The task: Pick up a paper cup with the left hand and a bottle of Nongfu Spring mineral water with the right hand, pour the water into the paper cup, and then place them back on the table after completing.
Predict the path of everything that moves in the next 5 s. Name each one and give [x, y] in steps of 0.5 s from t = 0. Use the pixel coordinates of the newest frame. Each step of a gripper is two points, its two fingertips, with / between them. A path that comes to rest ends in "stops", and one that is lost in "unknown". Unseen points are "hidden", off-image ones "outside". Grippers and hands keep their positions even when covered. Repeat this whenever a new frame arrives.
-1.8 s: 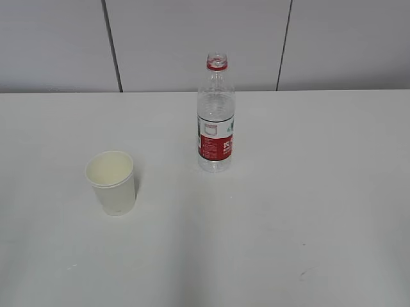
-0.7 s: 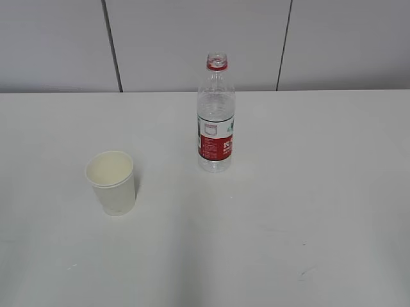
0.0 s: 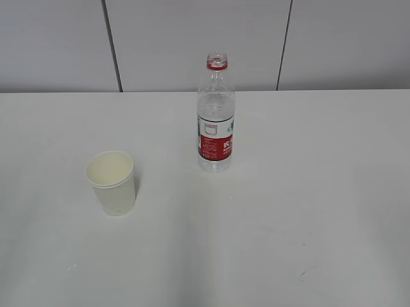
robot's left gripper: outside outside outside outside/[8, 103] outside/[14, 110] stops
robot's right gripper: outside outside outside [395, 96]/outside [380, 82]/outside [380, 82]/outside [380, 81]/outside [404, 59]/outside [392, 108]/outside [359, 97]/[402, 81] [329, 104]/[368, 88]

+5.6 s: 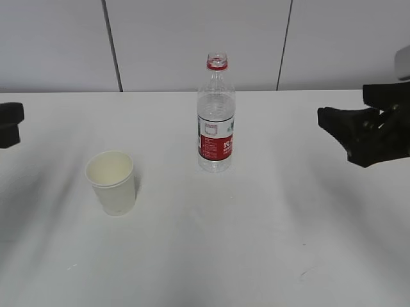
white paper cup: [112, 182] [112, 182] [112, 182] [112, 182] [112, 182] [112, 182] [110, 180] [110, 180] [109, 179] [110, 176] [117, 164]
robot's left gripper: outside/[15, 109] [33, 143]/[56, 148] [41, 177]/[70, 187] [71, 197]/[101, 215] [95, 177]/[122, 192] [108, 180]/[132, 194] [111, 182]/[129, 193] [111, 182]/[129, 193] [111, 182]/[129, 193] [112, 180]/[129, 190] [117, 173]/[134, 183]
robot's right gripper: [322, 115]/[360, 94] [279, 137]/[309, 120] [267, 146]/[295, 130] [269, 143]/[297, 128] [267, 144]/[295, 129] [266, 142]/[295, 128] [244, 148]/[269, 134] [225, 148]/[250, 131] [209, 144]/[231, 126] [201, 140]/[222, 121] [204, 137]/[219, 124]

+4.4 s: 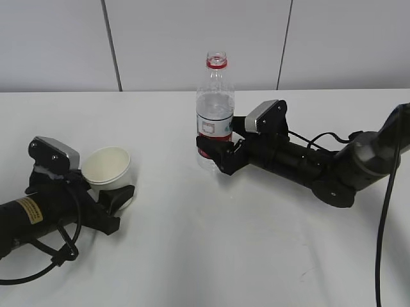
white paper cup: [109, 178] [117, 166] [123, 156] [126, 150] [129, 146] [142, 143] [144, 134] [144, 127] [146, 134] [148, 141] [149, 144]
clear water bottle with red label: [215, 115] [216, 114] [212, 111] [202, 101] [197, 88] [193, 78] [192, 66] [192, 62] [192, 61] stops
robot's left gripper: [112, 180]/[129, 190] [115, 179]/[132, 188] [130, 162]/[145, 172] [126, 160]/[142, 170] [132, 147]/[148, 156] [144, 146]/[158, 158] [146, 139]/[161, 150] [147, 128]/[163, 137] [149, 140]/[164, 149] [151, 143]/[165, 153] [152, 146]/[165, 157]
robot's right gripper: [201, 141]/[222, 123] [204, 137]/[219, 124] [206, 133]/[220, 118] [201, 121]/[210, 102] [197, 103]/[202, 80] [196, 91]/[196, 67] [195, 72]/[193, 47] [199, 72]/[194, 48] [199, 68]/[193, 43] [201, 63]/[194, 39] [201, 63]/[194, 39]

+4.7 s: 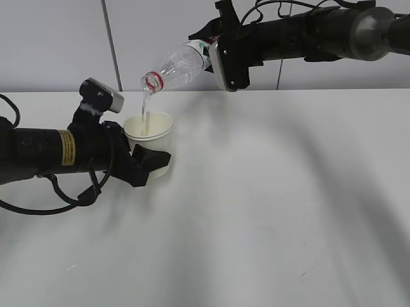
white paper cup: [149, 144] [149, 144] [149, 145] [149, 144] [148, 144] [148, 143] [144, 138] [132, 121] [133, 127] [140, 142] [152, 158]
clear water bottle with red label: [192, 58] [193, 58] [193, 58] [194, 56] [194, 56] [194, 55] [193, 52] [190, 45] [188, 50] [210, 65] [221, 81]
robot's left gripper: [152, 146]/[165, 157] [152, 147]/[165, 158] [152, 147]/[165, 158] [152, 148]/[165, 158] [151, 146]/[164, 156] [151, 146]/[164, 156] [149, 140]/[163, 150] [135, 123]/[150, 132] [138, 127]/[152, 137] [148, 143]/[161, 154] [159, 159]/[170, 171]
robot's right gripper: [201, 63]/[194, 39] [201, 63]/[194, 39] [201, 63]/[194, 39] [204, 62]/[196, 38] [204, 62]/[196, 38] [204, 61]/[196, 38] [202, 62]/[197, 37] [195, 62]/[199, 38] [184, 71]/[192, 55] [207, 88]/[216, 77] [212, 108]/[220, 93]

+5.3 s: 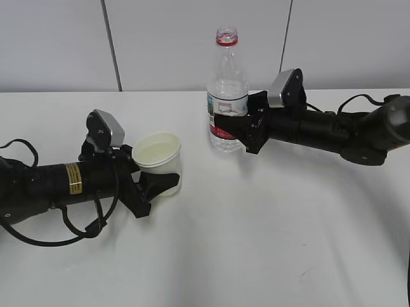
white paper cup: [159, 163] [163, 168] [166, 171] stops
clear water bottle with red label: [227, 93] [231, 102] [234, 108] stops
robot's left gripper: [165, 164]/[175, 178] [170, 170]/[181, 184] [170, 173]/[181, 186] [168, 174]/[183, 194] [150, 178]/[164, 198] [114, 165]/[132, 182] [76, 140]/[101, 151] [30, 146]/[60, 155] outside/[17, 153] outside/[22, 125] outside
robot's right gripper: [218, 119]/[228, 103] [223, 130]/[234, 117] [223, 131]/[234, 118] [219, 139]/[234, 118] [241, 144]/[254, 123] [260, 136]/[274, 118] [285, 94]/[307, 80] [346, 83]/[376, 73] [386, 104]/outside [373, 75]/[407, 71] [391, 43]/outside

